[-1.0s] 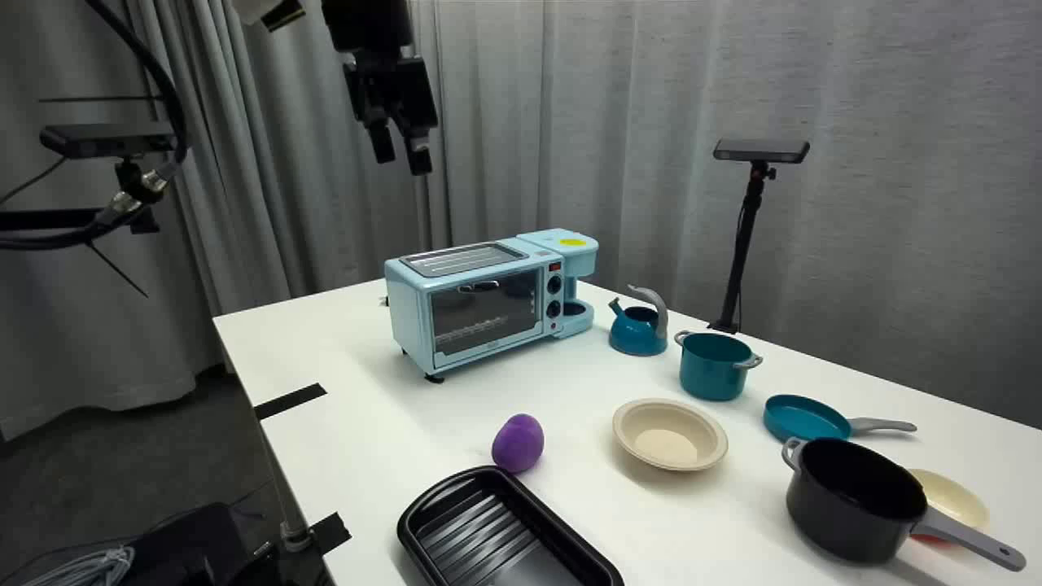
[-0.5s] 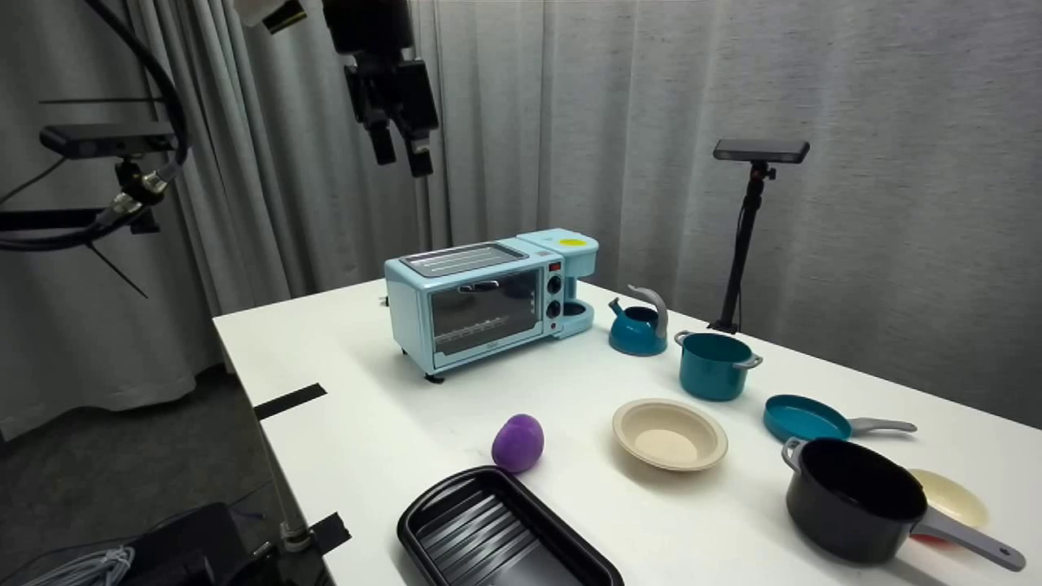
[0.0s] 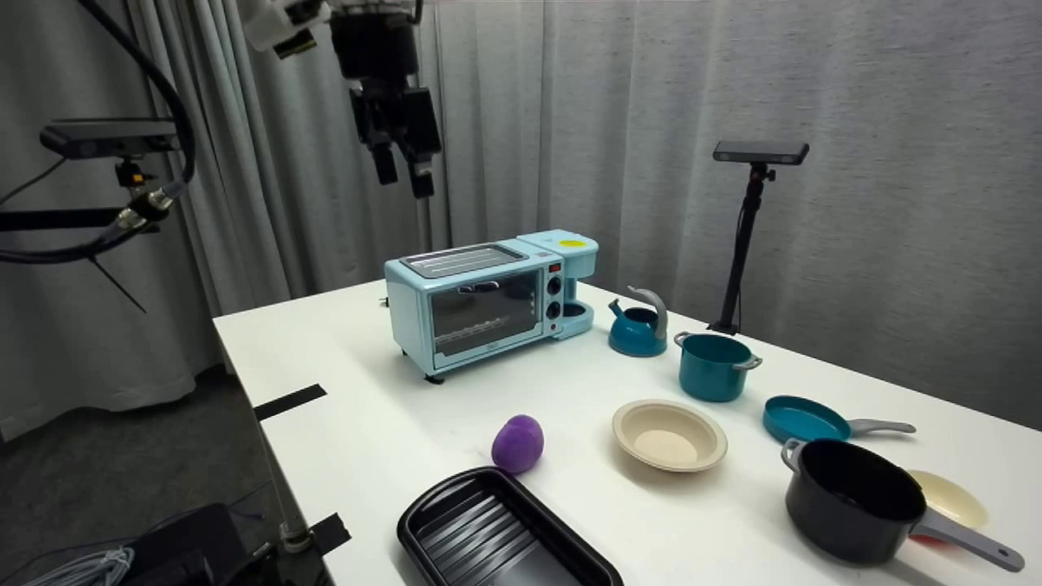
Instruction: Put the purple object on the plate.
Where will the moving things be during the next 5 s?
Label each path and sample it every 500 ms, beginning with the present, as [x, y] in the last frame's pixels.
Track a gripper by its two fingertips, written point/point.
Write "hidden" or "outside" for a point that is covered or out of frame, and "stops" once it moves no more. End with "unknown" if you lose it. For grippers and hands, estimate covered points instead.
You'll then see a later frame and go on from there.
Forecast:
purple egg-shaped toy: [518, 443] [518, 443] [518, 443] [525, 428] [531, 413] [563, 409] [612, 413] [661, 416] [673, 433] stops
black robot gripper: [388, 181]/[423, 195] [427, 296]/[465, 314] [461, 386]/[502, 405] [484, 392]/[517, 409] [507, 398]/[533, 412] [545, 402]/[568, 416] [594, 405]/[616, 421] [643, 408]/[664, 426] [654, 426]/[674, 446] [653, 409]/[684, 431] [653, 376]/[697, 397]

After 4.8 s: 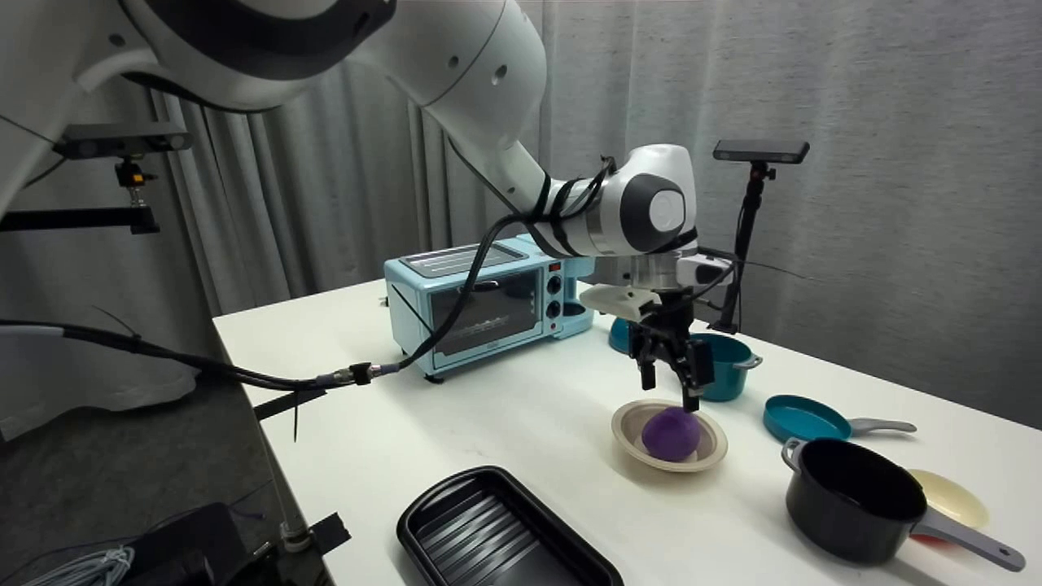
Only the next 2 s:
black robot gripper: [648, 387]/[690, 409] [661, 358]/[707, 379] [671, 337]/[720, 356] stops

